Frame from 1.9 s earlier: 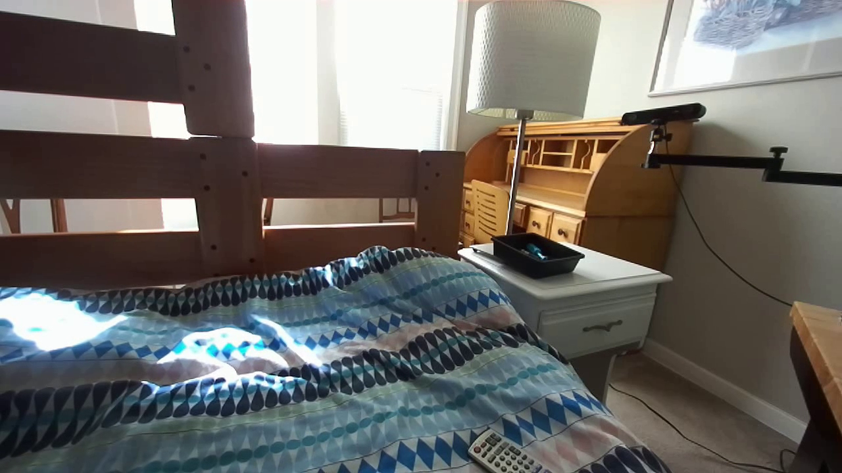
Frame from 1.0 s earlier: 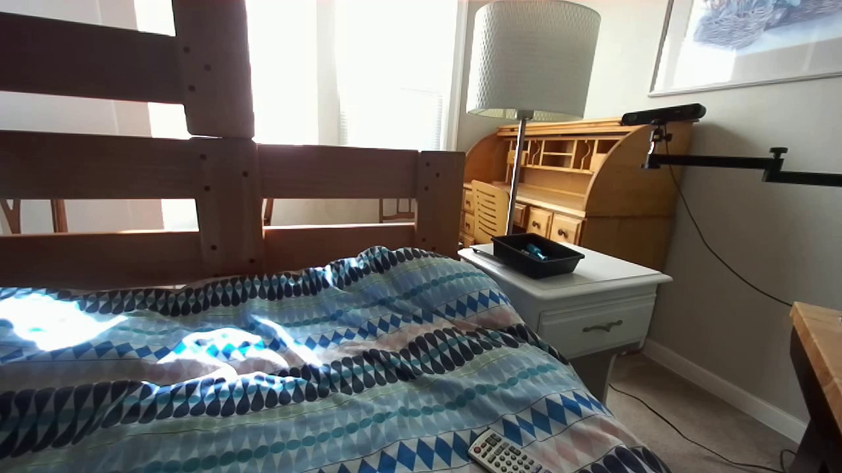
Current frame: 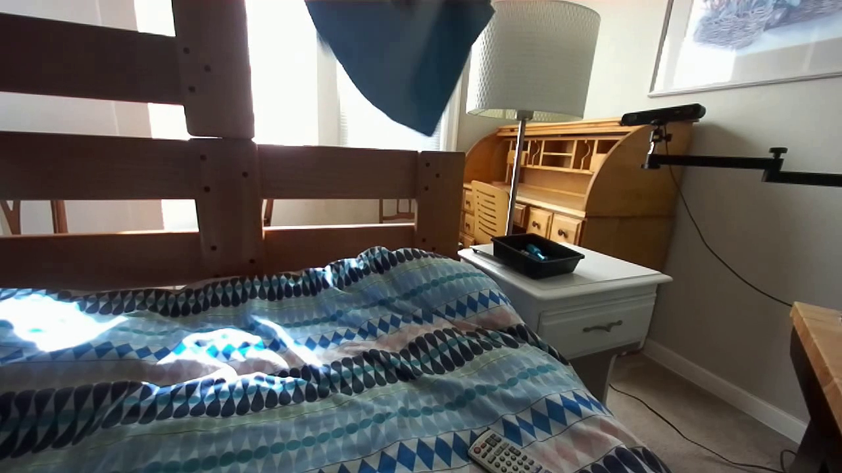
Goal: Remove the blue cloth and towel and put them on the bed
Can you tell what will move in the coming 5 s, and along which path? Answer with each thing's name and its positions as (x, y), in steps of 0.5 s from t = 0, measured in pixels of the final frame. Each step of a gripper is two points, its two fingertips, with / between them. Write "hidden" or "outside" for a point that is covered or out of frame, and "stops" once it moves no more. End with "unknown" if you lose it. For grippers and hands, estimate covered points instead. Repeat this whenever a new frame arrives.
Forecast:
blue cloth: (401, 47) (430, 134) (458, 221) (458, 238) (453, 242) (421, 315) (421, 348) (429, 375) (435, 388) (436, 391) (441, 397)
gripper: outside outside outside outside outside (416, 116)/(416, 116) (395, 164)/(394, 164) (408, 216)/(407, 217) (421, 252)/(420, 252) (417, 238)/(403, 251) (407, 180)/(380, 197)

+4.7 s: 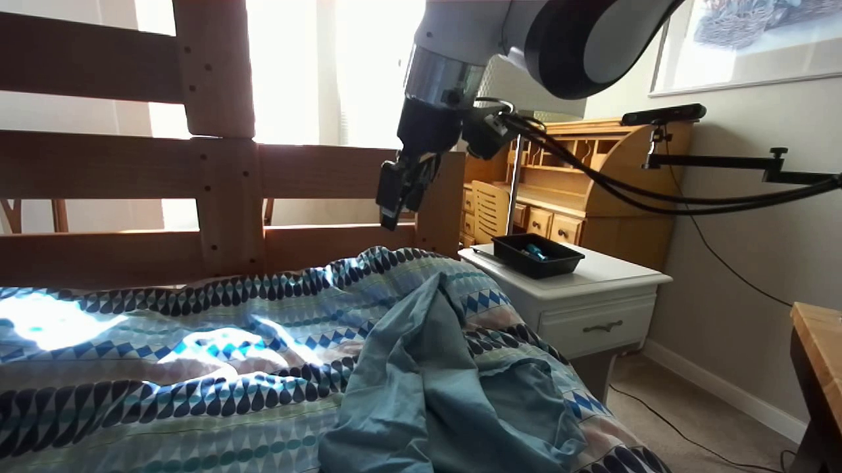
gripper: (410, 210)/(388, 227) (402, 158)/(379, 162) (392, 96)/(380, 61) (377, 3)/outside outside outside outside stops

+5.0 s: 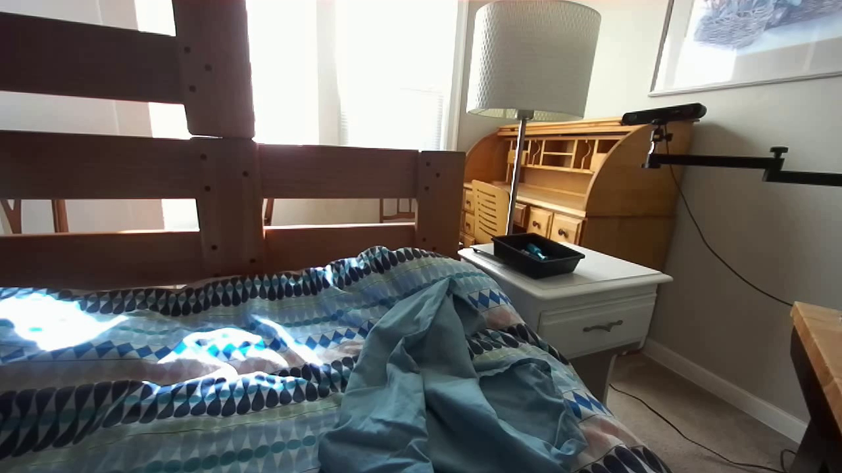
gray towel: hidden hidden (274, 4) (240, 33) (194, 176) (314, 293) (346, 342) (346, 359) (347, 369) stops
gripper: outside outside outside outside outside (374, 50)/(373, 50) (414, 124)/(413, 125) (428, 172)/(427, 173) (446, 222)/(445, 223) (459, 247)/(456, 253) (451, 218)/(443, 237)

